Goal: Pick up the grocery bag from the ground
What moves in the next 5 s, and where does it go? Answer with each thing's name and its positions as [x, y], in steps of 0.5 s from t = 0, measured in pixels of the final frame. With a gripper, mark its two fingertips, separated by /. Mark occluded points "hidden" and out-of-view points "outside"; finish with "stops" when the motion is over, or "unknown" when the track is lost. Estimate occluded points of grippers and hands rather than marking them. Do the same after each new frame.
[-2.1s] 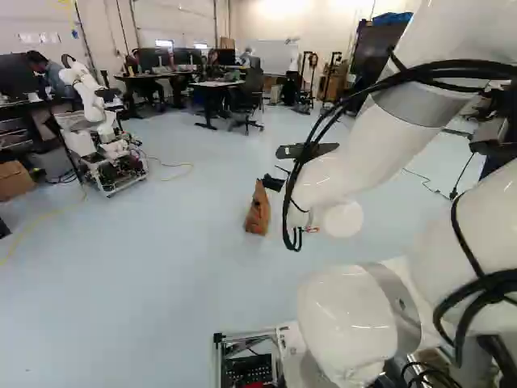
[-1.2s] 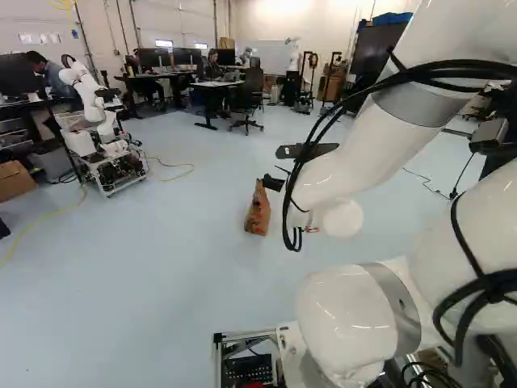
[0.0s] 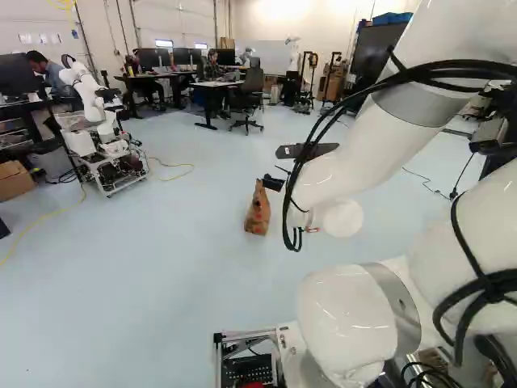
brown paper grocery bag: [258, 210] [259, 215] [259, 222] [258, 230] [258, 240] [259, 251] stops
black two-finger gripper: [277, 153]/[338, 145] [277, 153]/[338, 145] [277, 153]/[338, 145] [277, 153]/[338, 145] [277, 153]/[338, 145] [277, 153]/[337, 145] [275, 150]/[333, 143] [273, 144]/[323, 138] [265, 135]/[301, 130] [255, 132]/[290, 129] [247, 156]/[283, 151]

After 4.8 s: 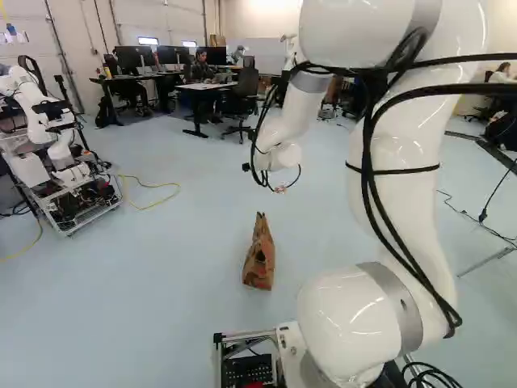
brown paper grocery bag: [259, 255] [259, 255] [259, 255] [259, 255] [259, 255] [259, 255] [259, 258] [259, 262] [259, 264] [258, 265] [260, 259]
black two-finger gripper: [249, 136]/[284, 133] [244, 187]/[282, 179] [249, 204]/[284, 196] [249, 214]/[283, 206] [248, 224]/[281, 216] [248, 233]/[280, 225] [248, 241]/[278, 234] [249, 247]/[276, 241] [254, 249]/[269, 246] [259, 250]/[263, 248] [259, 243]/[263, 242]

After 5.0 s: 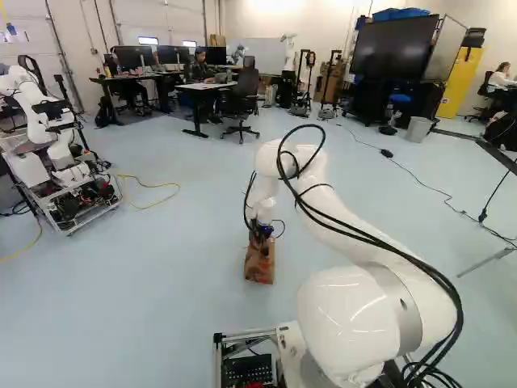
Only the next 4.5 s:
brown paper grocery bag: [260, 259] [260, 250] [260, 241] [260, 232] [260, 222] [261, 219] [261, 216] [262, 208] [265, 198] [268, 187]
black two-finger gripper: [259, 243]/[263, 242] [260, 234]/[264, 233] [261, 225]/[265, 224] [261, 215]/[265, 214] [262, 205]/[266, 205] [262, 202]/[266, 201] [263, 199]/[267, 198] [264, 191]/[268, 190] [265, 174]/[269, 173] [270, 150]/[274, 149]

